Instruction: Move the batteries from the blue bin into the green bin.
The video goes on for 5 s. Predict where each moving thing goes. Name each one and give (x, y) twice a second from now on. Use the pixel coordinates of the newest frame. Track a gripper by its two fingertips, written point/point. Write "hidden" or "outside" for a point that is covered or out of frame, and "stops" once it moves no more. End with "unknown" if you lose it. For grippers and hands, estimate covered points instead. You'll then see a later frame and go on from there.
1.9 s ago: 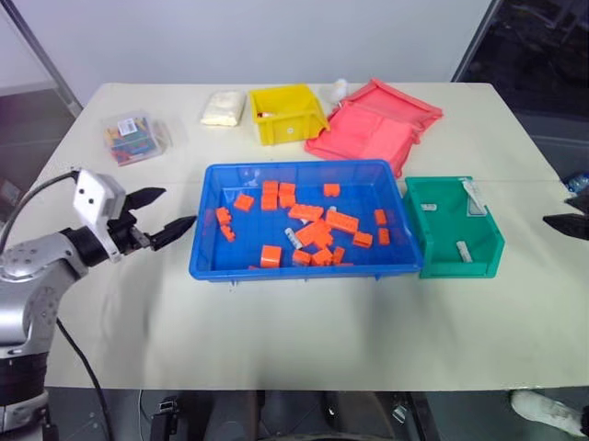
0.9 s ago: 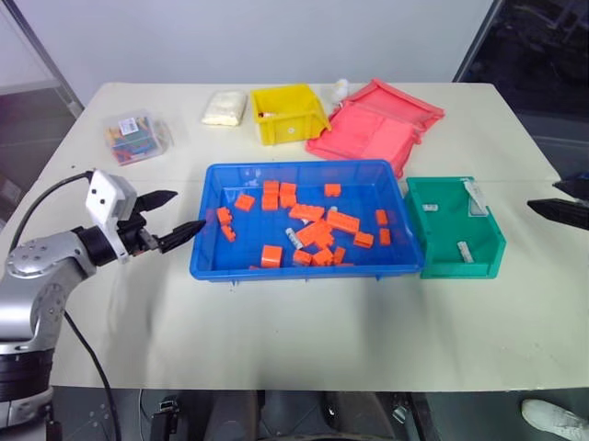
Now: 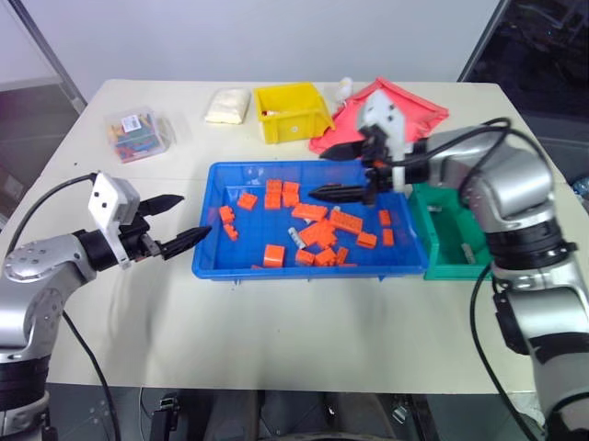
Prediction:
white battery: (297, 238) (293, 238) (293, 238) (293, 238) (292, 238) (292, 238) (296, 236) (305, 238) (319, 241) (328, 243) (323, 231)
white battery: (334, 212) hidden hidden hidden hidden hidden (344, 199) hidden hidden hidden hidden
right gripper: (318, 156)/(307, 194) (280, 205)/(268, 235) (284, 203)/(271, 232) (287, 201)/(275, 229) (294, 210)/(286, 242) (288, 219)/(284, 254) (290, 231)/(286, 244) (301, 235)/(297, 242) (318, 237)/(315, 244) (328, 239)/(325, 246) (322, 227)/(320, 234)

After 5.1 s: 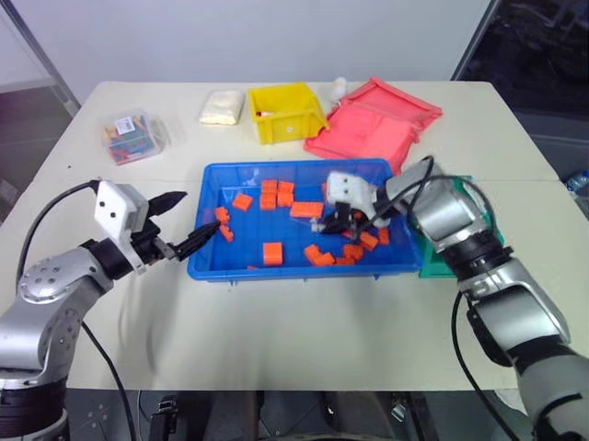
white battery: (322, 228) (422, 169) (447, 217) hidden hidden hidden hidden hidden hidden hidden hidden
white battery: (317, 217) (324, 218) (317, 217) (317, 217) (317, 217) (315, 213) (313, 209) (311, 205) (309, 204) stops
blue bin: (305, 220) (313, 221) (305, 220) (305, 220) (305, 220) (303, 217) (302, 213) stops
long orange brick: (306, 210) (315, 210) (306, 210) (306, 210) (306, 210) (306, 203) (306, 193) (306, 184) (308, 184) stops
left gripper: (188, 193)/(221, 221) (233, 179)/(256, 218) (255, 179)/(272, 217) (235, 184)/(256, 221) (211, 191)/(237, 226) (206, 193)/(234, 228) (204, 194)/(234, 228) (202, 195)/(234, 228) (205, 195)/(236, 228) (209, 195)/(239, 229) (211, 196)/(240, 229)
right gripper: (321, 224)/(319, 232) (421, 165)/(417, 175) (464, 188)/(449, 209) (400, 179)/(378, 209) (310, 179)/(294, 204) (309, 183)/(295, 203) (308, 185)/(299, 197) (307, 186)/(302, 191) (311, 180)/(302, 193) (313, 174)/(300, 198) (315, 171)/(296, 199)

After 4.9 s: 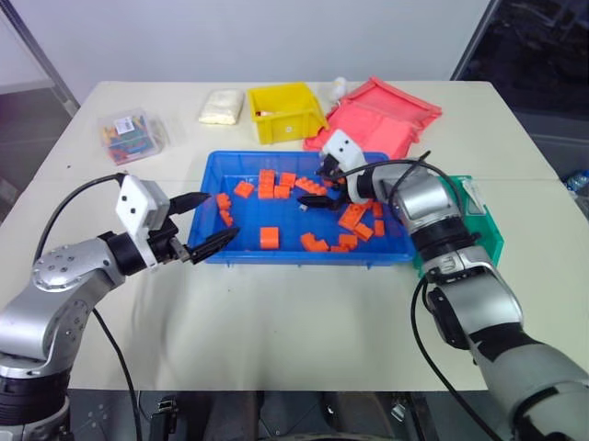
white battery: (306, 202) (306, 203) (302, 207) (302, 207) (302, 206) (303, 205) (307, 202) (299, 205) (310, 187) (406, 172) (436, 209)
long orange brick: (311, 186) (310, 186) (310, 183) (319, 181) (319, 183) (319, 185) hidden hidden (324, 184) stops
left gripper: (211, 195)/(240, 229) (212, 199)/(241, 231) (212, 200)/(242, 231) (211, 199)/(243, 231) (210, 199)/(240, 231) (208, 199)/(237, 232) (207, 200)/(237, 232) (207, 200)/(237, 232) (205, 183)/(236, 219) (236, 175)/(261, 213) (256, 179)/(276, 217)
right gripper: (316, 172)/(296, 199) (311, 169)/(296, 195) (309, 173)/(304, 185) (317, 175)/(312, 184) (313, 188)/(302, 206) (308, 199)/(292, 221) (305, 197)/(292, 217) (300, 202)/(290, 215) (313, 184)/(308, 193) (409, 170)/(403, 178) (459, 185)/(440, 199)

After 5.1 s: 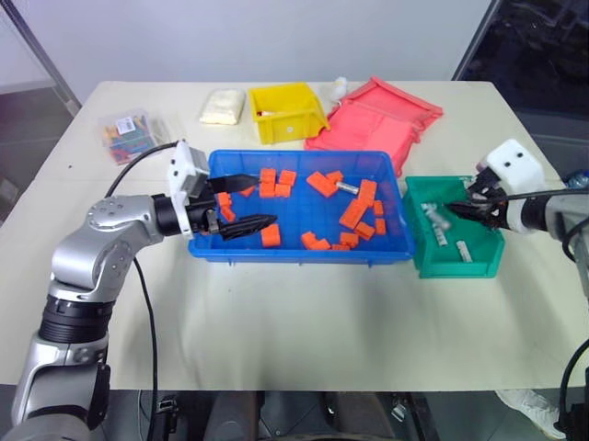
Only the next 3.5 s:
white battery: (439, 233) (445, 234) (445, 234) hidden hidden hidden (452, 238) (450, 237)
white battery: (438, 220) (445, 233) (445, 233) hidden hidden hidden (452, 237) (450, 236)
white battery: (347, 187) (347, 187) (348, 187) (349, 187) (349, 186) (350, 182) (439, 149) (456, 190)
left gripper: (260, 180)/(278, 218) (252, 186)/(271, 223) (243, 189)/(265, 227) (238, 195)/(262, 232) (236, 195)/(262, 230) (236, 194)/(263, 228) (259, 177)/(279, 219) (273, 178)/(284, 221)
right gripper: (466, 189)/(444, 205) (424, 174)/(400, 195) (356, 172)/(340, 193) (342, 177)/(331, 199) (347, 180)/(340, 198) (351, 178)/(347, 186) (444, 149)/(435, 158) (461, 187)/(451, 197)

